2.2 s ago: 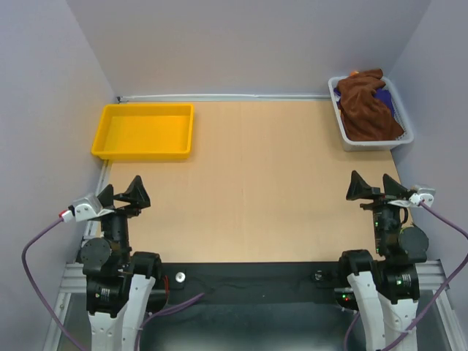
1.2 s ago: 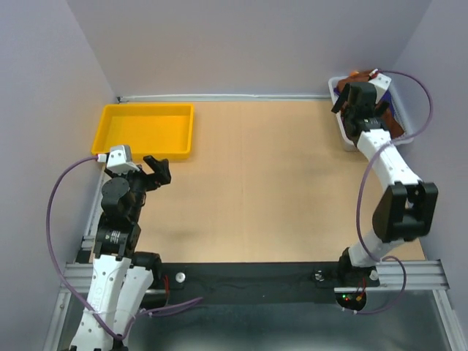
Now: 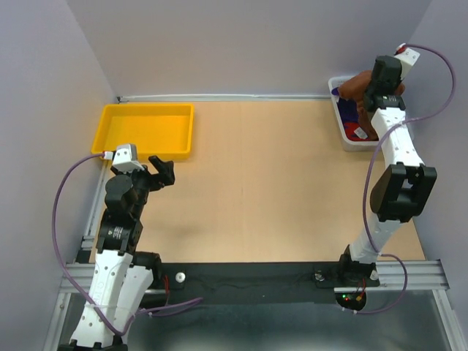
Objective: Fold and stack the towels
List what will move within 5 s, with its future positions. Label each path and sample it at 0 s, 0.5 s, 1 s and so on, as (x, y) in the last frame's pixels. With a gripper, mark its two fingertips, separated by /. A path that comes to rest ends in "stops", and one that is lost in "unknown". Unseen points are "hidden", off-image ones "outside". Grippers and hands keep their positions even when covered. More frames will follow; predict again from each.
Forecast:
brown towel: (371, 100) (369, 103) (361, 115) (366, 110) (370, 106) (375, 101) (372, 81) (331, 86) (265, 175) (252, 206) (252, 207)
robot's left gripper: (148, 166)/(172, 161) (148, 165)/(172, 161) (149, 166)/(173, 162) (150, 166)/(174, 162) (150, 166)/(174, 162) (150, 166)/(174, 162) (151, 166)/(175, 163) (151, 166)/(175, 163) (157, 161)/(180, 158) (195, 158)/(216, 158) (221, 171)/(238, 170)
robot's right gripper: (383, 87)/(385, 88) (373, 88)/(392, 99) (344, 99)/(365, 102) (326, 116)/(339, 116) (339, 111)/(340, 111) (369, 76)/(369, 76) (405, 41)/(405, 41) (361, 16)/(361, 16) (259, 200)/(264, 198) (268, 178)/(287, 175) (270, 153)/(283, 154)

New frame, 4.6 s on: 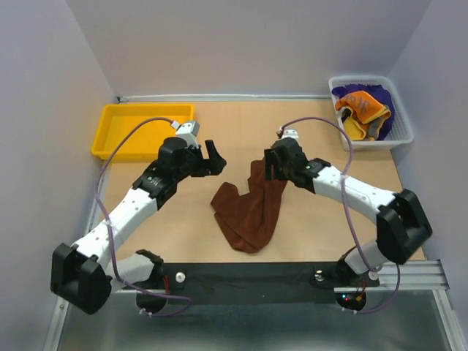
brown towel: (252, 208) (252, 207) (252, 206) (252, 205) (252, 205) (252, 205) (246, 164) (239, 108) (241, 123) (246, 171) (250, 186)
robot's left gripper: (204, 162)/(224, 161) (221, 176)/(238, 174) (221, 176)/(237, 173) (240, 156)/(250, 154) (248, 160)/(257, 161) (254, 162)/(258, 162) (240, 146)/(240, 146) (208, 53)/(208, 53) (182, 85)/(182, 85) (195, 81)/(195, 81) (208, 109)/(208, 109)
robot's right gripper: (269, 171)/(288, 170) (269, 151)/(282, 152) (273, 148)/(273, 148) (275, 152)/(275, 152) (275, 160)/(275, 160) (277, 163)/(277, 163) (290, 145)/(290, 145) (295, 81)/(295, 81) (319, 84)/(319, 84) (305, 78)/(305, 78) (281, 122)/(281, 122)

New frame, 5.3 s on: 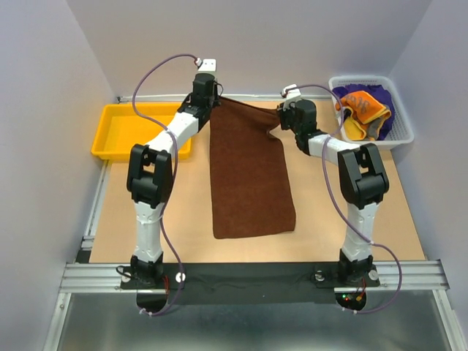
brown towel: (249, 173) (248, 170) (246, 173) (245, 175) (244, 176) (244, 176) (244, 176) (244, 176) (244, 176) (242, 175) (240, 175)
robot's left gripper: (210, 95)/(210, 95) (205, 93)/(205, 93) (200, 98)/(205, 97) (194, 94)/(216, 90) (241, 189)/(258, 192) (233, 205)/(250, 206) (232, 208)/(248, 209) (228, 209)/(245, 210) (224, 213)/(240, 214) (218, 212)/(234, 213) (215, 213)/(232, 213)
robot's right gripper: (282, 114)/(282, 114) (284, 102)/(284, 102) (280, 112)/(295, 108) (296, 123)/(313, 126) (299, 200)/(306, 203) (291, 214)/(295, 215) (286, 208)/(289, 209) (284, 216)/(295, 216) (287, 215)/(294, 215) (280, 215)/(287, 215) (280, 221)/(293, 222)

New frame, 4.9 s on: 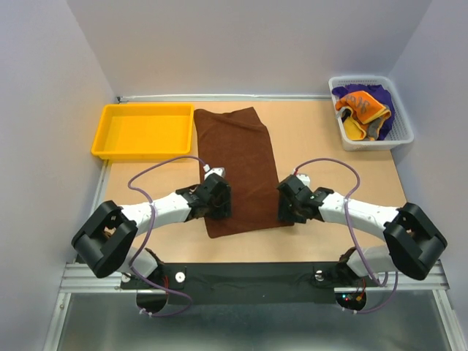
brown towel: (240, 175) (240, 176) (240, 175) (252, 186) (258, 201) stops
robot's left gripper: (215, 213)/(230, 213) (218, 198)/(238, 198) (210, 180)/(229, 179) (225, 198)/(243, 198) (221, 194)/(240, 193) (207, 130)/(221, 129) (204, 131)/(217, 130) (206, 134)/(218, 134) stops
robot's right gripper: (279, 218)/(292, 219) (268, 197)/(281, 196) (259, 182)/(269, 179) (272, 200)/(284, 198) (275, 191)/(289, 189) (285, 139)/(294, 138) (281, 131)/(288, 130) (276, 128)/(284, 127) (274, 126)/(282, 124) stops

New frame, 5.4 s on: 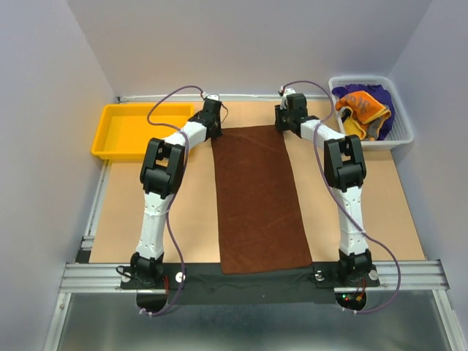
brown towel: (258, 203) (254, 180) (251, 161) (247, 159) (248, 167) (250, 174) (251, 179) (250, 180) (251, 182) stops
robot's left gripper: (213, 134)/(215, 134) (214, 132)/(214, 132) (205, 81)/(205, 81) (208, 98)/(208, 98) (207, 118)/(207, 118) (209, 163)/(209, 163) (209, 181)/(209, 181) (206, 162)/(206, 162) (207, 184)/(207, 184) (214, 202)/(214, 202) (214, 199)/(214, 199)
robot's right gripper: (275, 126)/(279, 125) (279, 121)/(279, 121) (279, 82)/(279, 82) (280, 101)/(280, 101) (291, 111)/(291, 111) (293, 150)/(293, 150) (294, 175)/(294, 175) (293, 165)/(293, 165) (293, 178)/(293, 178) (295, 190)/(295, 190) (295, 190)/(295, 190)

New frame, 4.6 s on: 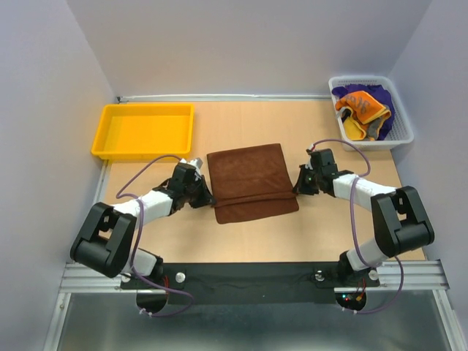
robot's left gripper: (214, 201)/(214, 201) (213, 197)/(213, 197) (212, 191)/(212, 191) (216, 207)/(216, 207) (211, 213)/(223, 210) (214, 197)/(220, 196) (221, 179)/(224, 179) (222, 185)/(225, 185) (223, 185)/(225, 185) (226, 181)/(229, 181) (228, 175)/(230, 175)
robot's right gripper: (295, 191)/(295, 191) (295, 188)/(295, 188) (297, 179)/(297, 179) (298, 191)/(298, 191) (296, 191)/(309, 193) (273, 192)/(284, 190) (247, 195)/(255, 193) (250, 209)/(258, 206) (257, 232)/(265, 229) (272, 215)/(281, 213) (287, 221)/(295, 221)

